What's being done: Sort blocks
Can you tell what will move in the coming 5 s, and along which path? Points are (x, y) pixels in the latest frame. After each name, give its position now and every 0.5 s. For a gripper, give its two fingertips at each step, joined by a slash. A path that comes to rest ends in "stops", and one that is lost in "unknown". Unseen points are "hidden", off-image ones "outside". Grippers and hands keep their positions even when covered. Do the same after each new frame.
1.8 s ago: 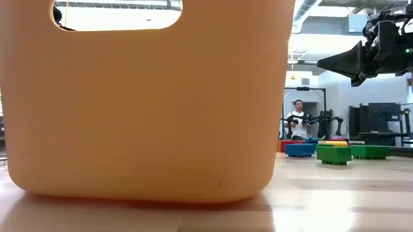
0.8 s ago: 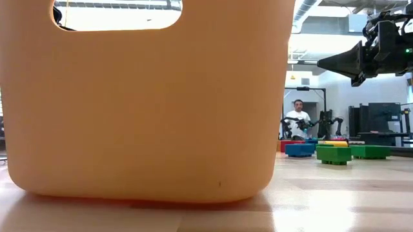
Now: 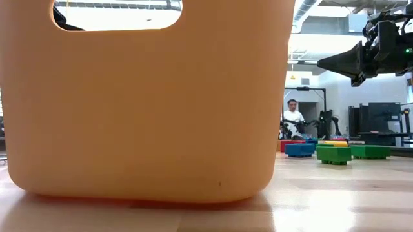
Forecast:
orange plastic bin: (145, 93) (145, 93) (145, 93) (145, 93) (145, 93) (145, 93) (145, 93) (150, 92) (154, 92) stops
left gripper: (110, 63)/(110, 63) (110, 63)/(110, 63) (110, 63)/(110, 63) (112, 62)/(112, 62) (118, 67)/(118, 67) (117, 92)/(119, 92) (120, 120)/(123, 120) (128, 131)/(132, 131) (131, 121)/(134, 121) (128, 102)/(132, 102) (126, 84)/(129, 84)
right gripper: (318, 63)/(318, 64) (318, 62)/(318, 62) (319, 61)/(318, 60) (317, 54)/(317, 53) (303, 53)/(302, 51) (295, 48)/(296, 42) (296, 42)/(299, 33) stops

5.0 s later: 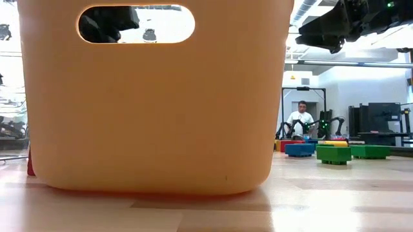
left gripper: (126, 84)/(129, 84) (153, 95)/(161, 95) (161, 130)/(178, 130) (161, 143)/(177, 143) (159, 127)/(171, 127) (132, 94)/(144, 94) (80, 95)/(97, 95) (47, 113)/(75, 112) (36, 137)/(72, 133) (39, 158)/(74, 151) (47, 158)/(76, 153)
right gripper: (296, 41)/(299, 31) (276, 48)/(277, 42) (265, 47)/(265, 41) (263, 46)/(263, 40) (264, 52)/(264, 46) (263, 57)/(263, 52) (260, 56)/(260, 51) (261, 62)/(261, 57) (260, 58)/(260, 52) (259, 53)/(259, 46) (259, 53)/(259, 46)

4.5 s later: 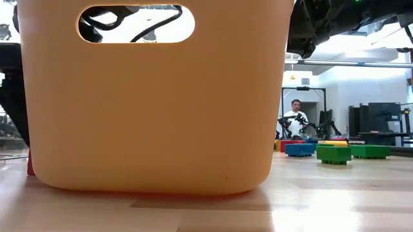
left gripper: (39, 158)/(74, 151) (47, 158)/(76, 153) (55, 158)/(77, 154) (64, 137)/(82, 135) (74, 103)/(90, 102) (121, 99)/(135, 99) (163, 103)/(175, 103) (172, 129)/(184, 129) (166, 144)/(181, 144) (151, 135)/(168, 135) (130, 117)/(144, 117)
right gripper: (259, 53)/(259, 46) (259, 53)/(259, 46) (259, 53)/(259, 46) (259, 53)/(259, 46) (259, 53)/(259, 46) (265, 59)/(265, 54) (270, 72)/(270, 68) (271, 70)/(271, 65) (272, 63)/(272, 56) stops

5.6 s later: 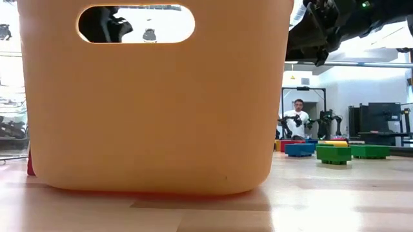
left gripper: (103, 97)/(116, 97) (83, 110)/(104, 108) (62, 122)/(92, 120) (42, 135)/(81, 132) (43, 146)/(79, 142) (44, 156)/(76, 151) (45, 166)/(74, 161) (84, 143)/(107, 140) (122, 120)/(140, 119) (150, 113)/(164, 113) (161, 131)/(174, 131)
right gripper: (274, 62)/(274, 52) (272, 60)/(272, 47) (270, 58)/(271, 42) (268, 55)/(270, 37) (268, 55)/(270, 37) (268, 55)/(270, 37) (268, 55)/(270, 37) (275, 59)/(275, 43) (281, 62)/(281, 49) (286, 63)/(286, 52) (287, 62)/(290, 50)

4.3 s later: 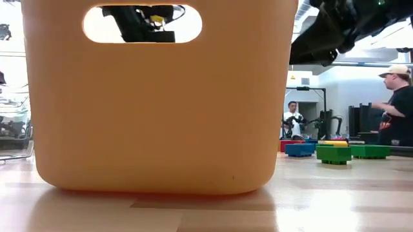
green block: (334, 155) (334, 155) (334, 155) (334, 155) (334, 155) (334, 155) (334, 155) (334, 151) (322, 133) hidden hidden
left gripper: (145, 106)/(160, 106) (156, 124)/(170, 124) (168, 142)/(181, 142) (181, 119)/(194, 119) (177, 116)/(192, 116) (158, 116)/(174, 116) (150, 112)/(166, 112) (141, 106)/(157, 106) (120, 88)/(136, 88) (109, 81)/(122, 81) (106, 81)/(119, 81)
right gripper: (285, 64)/(284, 53) (287, 62)/(288, 51) (288, 61)/(292, 48) (288, 79)/(292, 73) (330, 120)/(339, 120) (321, 117)/(345, 120) (322, 147)/(352, 154) (326, 154)/(352, 161) (302, 113)/(317, 117) (228, 32)/(241, 33) (190, 64)/(206, 66)

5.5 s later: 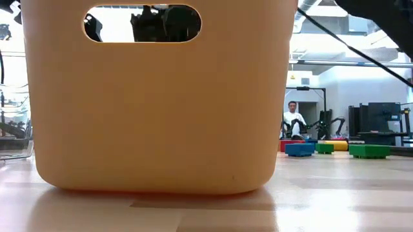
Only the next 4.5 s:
right gripper: (152, 97)/(171, 100) (148, 97)/(177, 100) (170, 81)/(204, 84) (218, 40)/(250, 42) (250, 25)/(277, 25) (274, 59)/(295, 58) (283, 96)/(303, 98) (291, 133)/(311, 137) (295, 145)/(312, 149) (296, 152)/(310, 154)

